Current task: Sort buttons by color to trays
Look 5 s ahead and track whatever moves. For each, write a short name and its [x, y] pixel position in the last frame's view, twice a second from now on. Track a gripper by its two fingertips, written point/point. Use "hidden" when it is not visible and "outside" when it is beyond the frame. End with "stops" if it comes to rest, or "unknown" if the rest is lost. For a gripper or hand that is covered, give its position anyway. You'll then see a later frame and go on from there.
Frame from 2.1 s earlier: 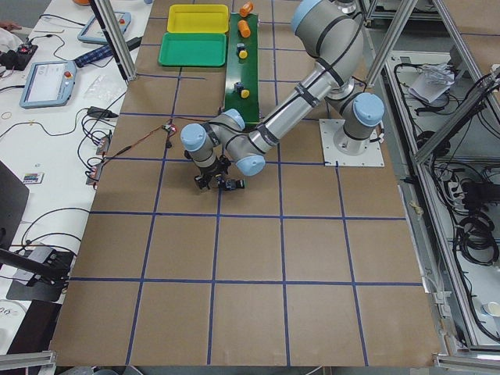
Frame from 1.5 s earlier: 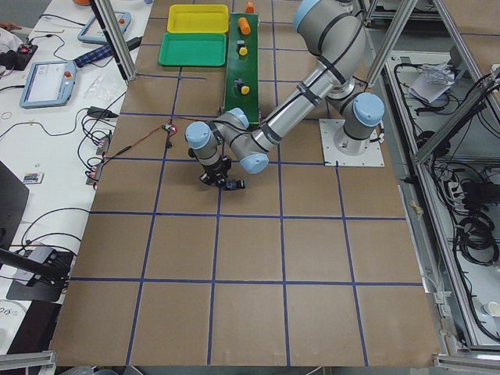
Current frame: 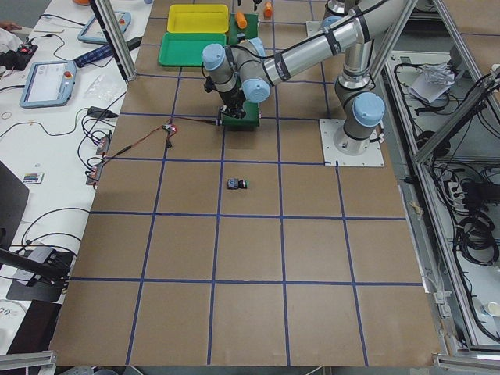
green push button: [237, 112] [237, 108] [238, 104] [238, 102] hidden hidden [238, 89] [238, 88] [238, 85] [238, 83] hidden
green push button: [237, 184] [237, 184] [237, 184] [237, 184] [237, 184] [237, 184] [237, 184] [237, 183] [238, 180] [239, 174] [241, 136]
yellow push button: [241, 39] [241, 37] [241, 34] [241, 32] [240, 30] [240, 29] [221, 10] [214, 7] [215, 15] [215, 23] [215, 23]
yellow push button: hidden hidden hidden [244, 69] [243, 67] [242, 64] [243, 61] [243, 59] [243, 57] [243, 55] hidden
orange cylinder: [241, 20] [241, 18] [241, 16] [241, 16] hidden hidden [233, 9] stops
robot's left gripper: [240, 115]/[244, 110] [239, 106]/[245, 102] [236, 108]/[243, 105] [230, 107]/[243, 102] [222, 130]/[236, 116] [232, 161]/[236, 142] [234, 180]/[233, 161] [231, 192]/[231, 173] [237, 189]/[236, 174] [239, 176]/[239, 167] [240, 137]/[243, 129]
robot's right gripper: [254, 12]/[239, 8] [251, 19]/[235, 16] [248, 26]/[232, 25] [248, 28]/[232, 28] [246, 30]/[237, 30] [240, 24]/[232, 24] [220, 7]/[213, 6] [215, 10]/[208, 8] [221, 10]/[208, 7] [240, 9]/[224, 8] [243, 17]/[227, 16]

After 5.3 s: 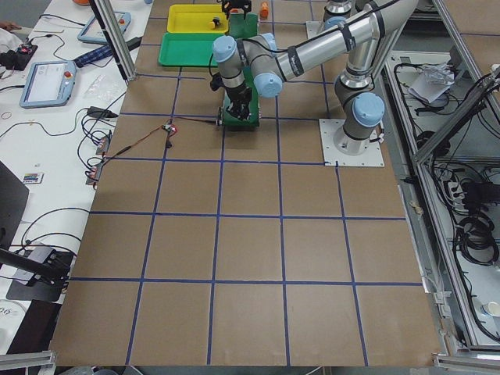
green push button: [241, 114] [243, 104] [243, 98] [241, 101] [241, 98] [241, 95] [241, 93] [242, 90] [242, 87] [242, 85] [242, 82]
robot's left gripper: [242, 116]/[248, 110] [245, 105]/[253, 102] [240, 102]/[249, 100] [235, 98]/[248, 96] [227, 91]/[246, 86] [229, 78]/[243, 65] [240, 72]/[246, 58] [243, 67]/[245, 51] [243, 66]/[244, 49] stops
robot's right gripper: [243, 21]/[227, 21] [243, 27]/[227, 28] [243, 30]/[227, 31] [244, 36]/[228, 37] [243, 39]/[230, 40] [237, 37]/[231, 37] [218, 14]/[212, 13] [209, 10]/[203, 9] [215, 8]/[201, 5] [234, 1]/outside [246, 11]/[230, 10]

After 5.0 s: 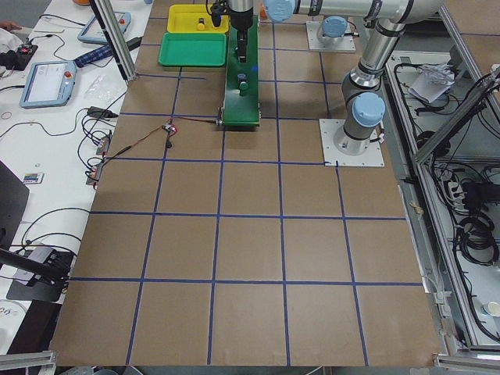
green push button: [238, 52] [239, 50] [239, 47] [239, 45] [239, 43] [239, 41] [239, 39] [237, 37] [226, 38] [213, 40] [206, 41]
green push button: [242, 82] [243, 79] [243, 76] [243, 73] [243, 71] [243, 68] [243, 65] [243, 62] [243, 60] [243, 58] [243, 56]
robot's right gripper: [246, 11]/[230, 10] [245, 18]/[229, 18] [245, 24]/[228, 24] [245, 24]/[229, 25] [245, 26]/[229, 27] [246, 32]/[230, 33] [246, 37]/[230, 38] [240, 38]/[232, 38] [218, 31]/[212, 31] [207, 33]/[201, 32] [218, 28]/[203, 26]

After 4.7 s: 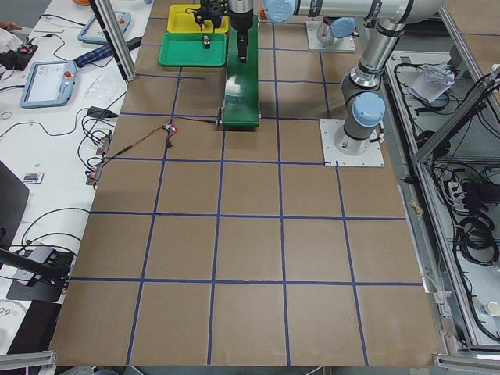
robot's right gripper: [212, 32]/[201, 31] [226, 21]/[209, 19] [244, 19]/[228, 17] [251, 24]/[235, 24] [250, 28]/[234, 27] [250, 29]/[234, 29] [251, 31]/[235, 30] [250, 34]/[235, 33] [245, 36]/[238, 36] [225, 31]/[218, 30] [213, 39]/[206, 38]

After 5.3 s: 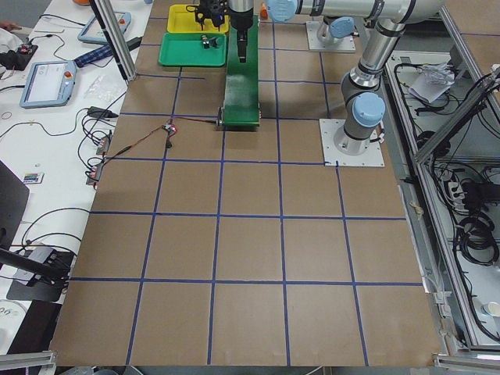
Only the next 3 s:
robot's right gripper: [217, 32]/[203, 31] [227, 8]/[211, 4] outside outside stops

